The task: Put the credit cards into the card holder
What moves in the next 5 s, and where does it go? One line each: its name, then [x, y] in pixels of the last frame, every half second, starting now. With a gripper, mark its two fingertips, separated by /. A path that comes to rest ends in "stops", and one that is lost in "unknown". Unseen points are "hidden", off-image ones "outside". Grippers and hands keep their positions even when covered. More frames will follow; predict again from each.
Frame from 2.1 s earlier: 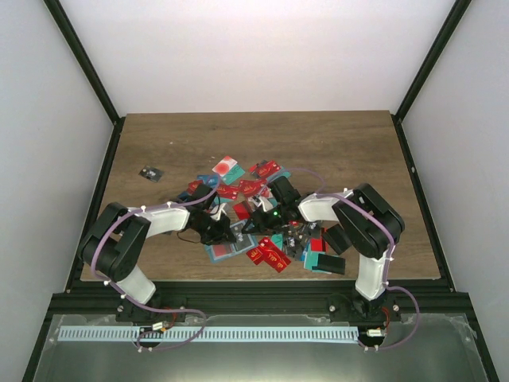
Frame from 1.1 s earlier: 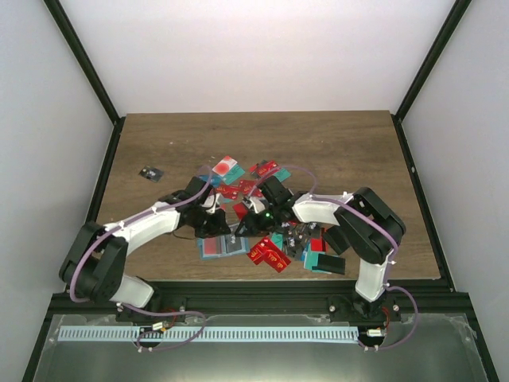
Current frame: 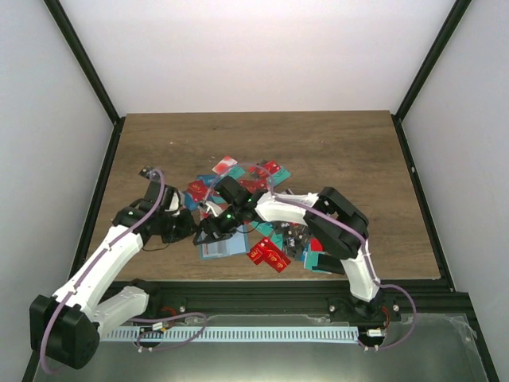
plain black card: hidden hidden hidden [265, 211] [265, 211] [265, 211] [265, 211] [265, 211] [264, 210] [263, 206] [256, 192]
robot's left gripper: [196, 229]/[198, 228] [215, 228]/[217, 227] [253, 228]/[256, 228] [254, 211]/[262, 210] [255, 201]/[256, 201] [254, 203]/[256, 203] [254, 204]/[255, 204] [254, 204]/[255, 204] [254, 204]/[255, 204] [243, 193]/[249, 192] [217, 192]/[225, 190]
robot's right gripper: [194, 243]/[205, 242] [237, 218]/[249, 218] [284, 234]/[300, 240] [280, 228]/[295, 235] [269, 216]/[281, 226] [269, 216]/[281, 227] [265, 212]/[277, 222] [263, 209]/[274, 219] [270, 215]/[271, 216] [269, 212]/[270, 212] [266, 201]/[267, 201]

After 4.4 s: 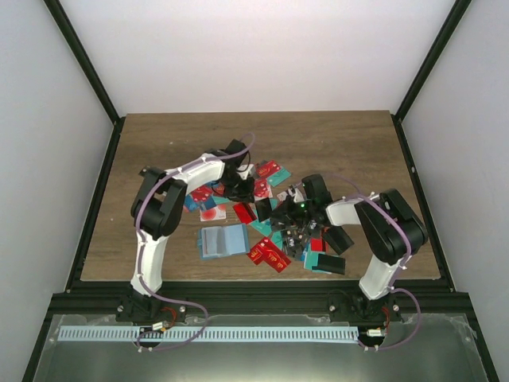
plain black card: [264, 209] [258, 195] [251, 181] [245, 167] [229, 166] [227, 166] [224, 183] [216, 215] [212, 227] [217, 231] [219, 234]
robot's left gripper: [248, 201]/[252, 200] [220, 185]/[228, 183] [211, 189]/[217, 185] [216, 174]/[219, 169] [218, 165]/[219, 162] [220, 166]/[220, 166] [218, 182]/[218, 182] [209, 215]/[209, 215] [207, 224]/[207, 224] [214, 229]/[214, 229] [213, 230]/[214, 230]
robot's right gripper: [270, 215]/[270, 215] [267, 203]/[267, 203] [260, 195]/[260, 195] [254, 178]/[254, 178] [239, 176]/[239, 177] [237, 177]/[237, 178] [241, 183]/[246, 190] [255, 197]/[265, 205] [255, 202]/[266, 209] [255, 206]/[266, 213] [254, 212]/[265, 219]

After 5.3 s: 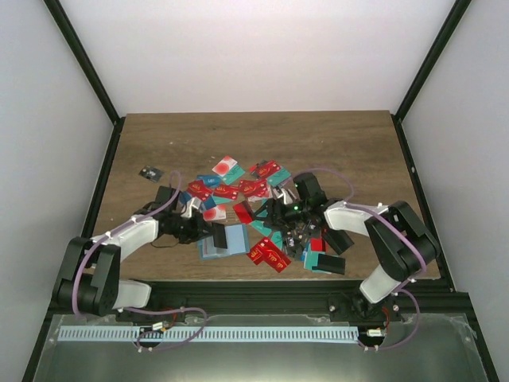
plain black card: [220, 236] [221, 237] [222, 238] [223, 239] [224, 239] [225, 239] [226, 242] [229, 238] [233, 238] [237, 239] [237, 239]
robot's left gripper: [215, 232]/[215, 232] [216, 234]/[217, 234] [216, 235]/[216, 235] [217, 237]/[218, 237] [219, 235]/[219, 235] [220, 236]/[220, 236] [221, 239]/[222, 239] [223, 235]/[223, 235] [227, 236]/[227, 236] [232, 237]/[232, 237] [228, 237]/[235, 232]
robot's right gripper: [252, 217]/[264, 224] [245, 223]/[255, 229] [244, 227]/[254, 233] [242, 229]/[251, 234] [244, 232]/[248, 234] [244, 231]/[247, 233] [245, 232]/[247, 233] [245, 233]/[247, 234] stops

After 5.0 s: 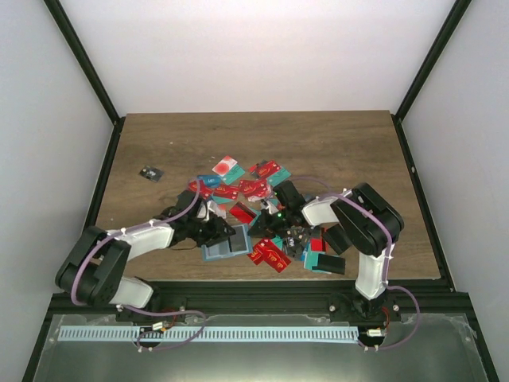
blue card holder: [226, 242] [226, 242] [226, 242] [229, 241] [236, 241] stops
robot's left gripper: [228, 237]/[235, 232] [210, 233]/[223, 227] [197, 248]/[202, 246] [203, 247]/[205, 246] [219, 244]/[221, 243] [221, 244]/[224, 244] [216, 243]/[223, 242] [218, 244]/[226, 242] [218, 243]/[227, 241] [214, 235]/[221, 235] [221, 243]/[229, 243]
robot's right gripper: [249, 234]/[250, 235] [249, 234]/[250, 235] [247, 234]/[250, 236] [246, 230]/[250, 233] [232, 227]/[237, 231] [227, 234]/[233, 237] stops

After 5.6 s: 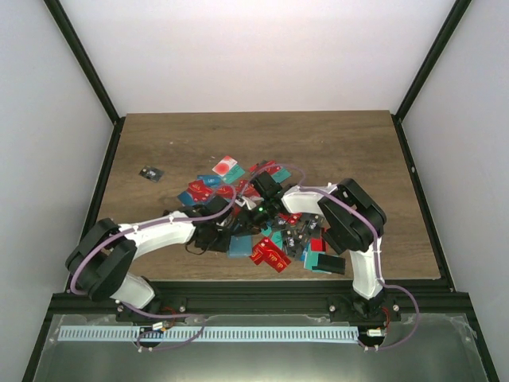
blue card holder: [239, 242] [237, 241] [235, 241] [239, 247] [242, 252] [244, 254] [246, 241] [247, 236] [246, 237] [244, 239] [239, 240]
red VIP card: [260, 251] [260, 251] [261, 252] [265, 254] [269, 255] [272, 255] [271, 252] stops
robot's left gripper: [219, 246]/[228, 246] [216, 238]/[224, 238] [221, 225]/[226, 225] [225, 234]/[229, 233] [231, 245]/[235, 244] [234, 245]/[237, 244] [232, 251]/[236, 249] [216, 245]/[229, 243] [225, 240]/[237, 240] [225, 239]/[228, 239] [221, 241]/[225, 241]
robot's right gripper: [230, 234]/[235, 235] [230, 234]/[235, 235] [231, 233]/[236, 234] [242, 228]/[248, 229] [252, 254]/[259, 257] [251, 263]/[260, 266] [249, 226]/[257, 229] [247, 221]/[256, 223] [248, 224]/[258, 225] [244, 234]/[254, 236] [239, 237]/[249, 238]

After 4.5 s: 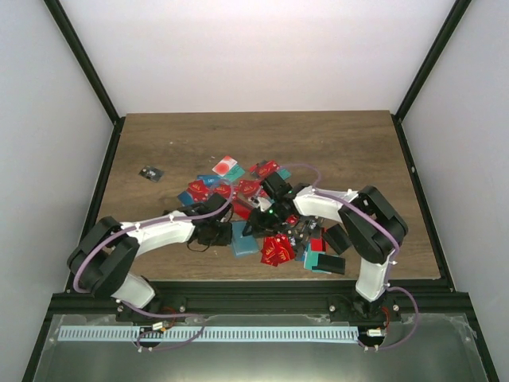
blue card holder: [244, 239] [239, 240] [235, 243] [235, 243] [235, 243] [232, 241] stops
robot's left gripper: [224, 239]/[228, 239] [221, 241]/[225, 241] [215, 242]/[221, 240] [216, 224]/[222, 223] [227, 234]/[229, 234] [223, 230]/[225, 229] [217, 230]/[218, 230] stops
robot's right gripper: [243, 235]/[253, 236] [238, 238]/[249, 238] [235, 240]/[246, 238] [234, 240]/[246, 238] [233, 239]/[244, 237] [231, 238]/[241, 235] [230, 238]/[241, 235] [229, 236]/[240, 233] [218, 226]/[227, 224] [218, 233]/[223, 231] [219, 235]/[224, 233]

